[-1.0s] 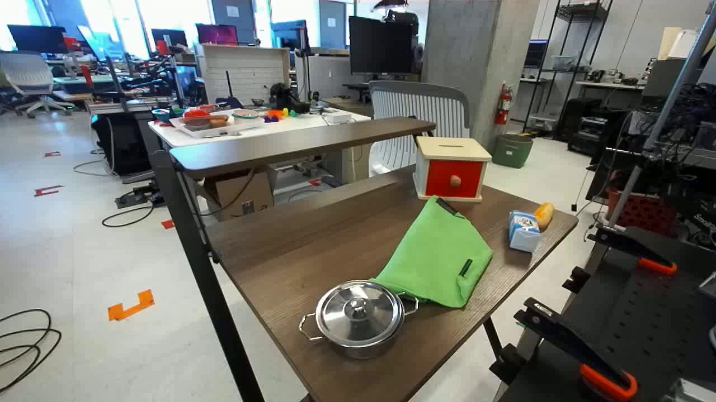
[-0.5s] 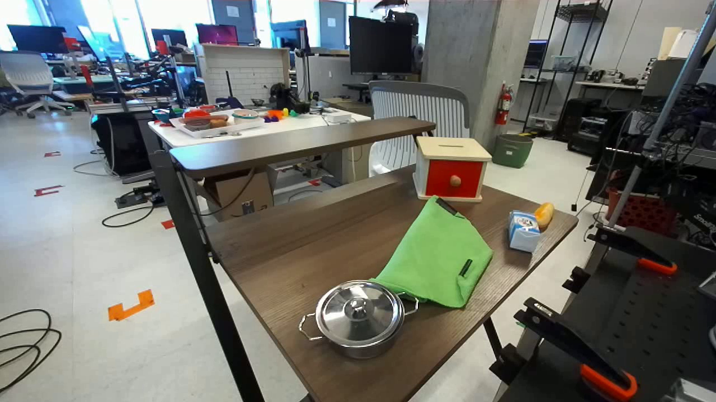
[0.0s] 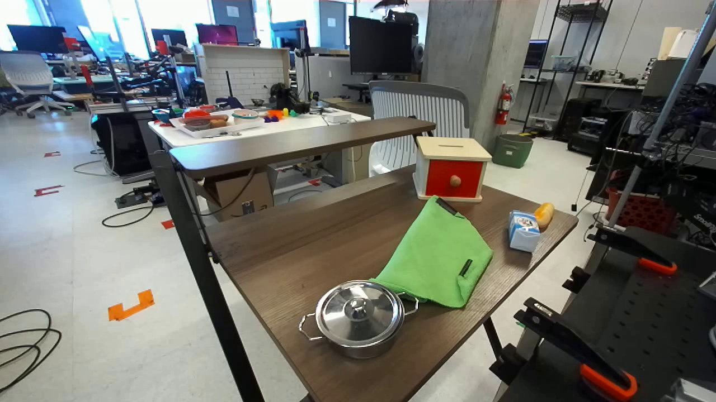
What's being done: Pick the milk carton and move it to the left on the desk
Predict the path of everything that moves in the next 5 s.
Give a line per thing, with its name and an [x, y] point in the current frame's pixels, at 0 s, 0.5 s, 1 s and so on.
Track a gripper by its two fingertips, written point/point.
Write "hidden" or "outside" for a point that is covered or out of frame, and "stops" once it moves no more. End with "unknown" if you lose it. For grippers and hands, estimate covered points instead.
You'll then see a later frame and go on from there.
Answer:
blue and white milk carton: [524, 231] [524, 231] [524, 231] [524, 231] [524, 231] [524, 231] [525, 230] [525, 229] [523, 228] [522, 227] [514, 202]
gripper: outside outside [631, 39]/[584, 45] [586, 116]/[532, 129] [588, 156]/[534, 170] [582, 190]/[528, 200] [575, 214]/[519, 217] [565, 221]/[511, 221] [556, 228]/[506, 229] [536, 232]/[510, 232] [527, 211]/[503, 211]

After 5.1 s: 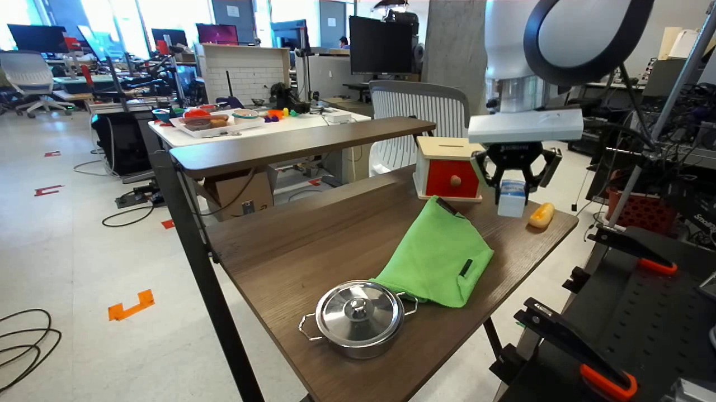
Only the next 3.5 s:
blue and white milk carton: [512, 198] [461, 137] [395, 146] [388, 176] [381, 205] [373, 231] [360, 240] [351, 249]
gripper: [523, 202]/[499, 202] [470, 143]/[445, 140] [407, 154]/[377, 149] [380, 208]/[348, 206] [374, 245]/[342, 245] [385, 235]/[358, 233] [369, 247]/[344, 246] [370, 248]/[328, 247]

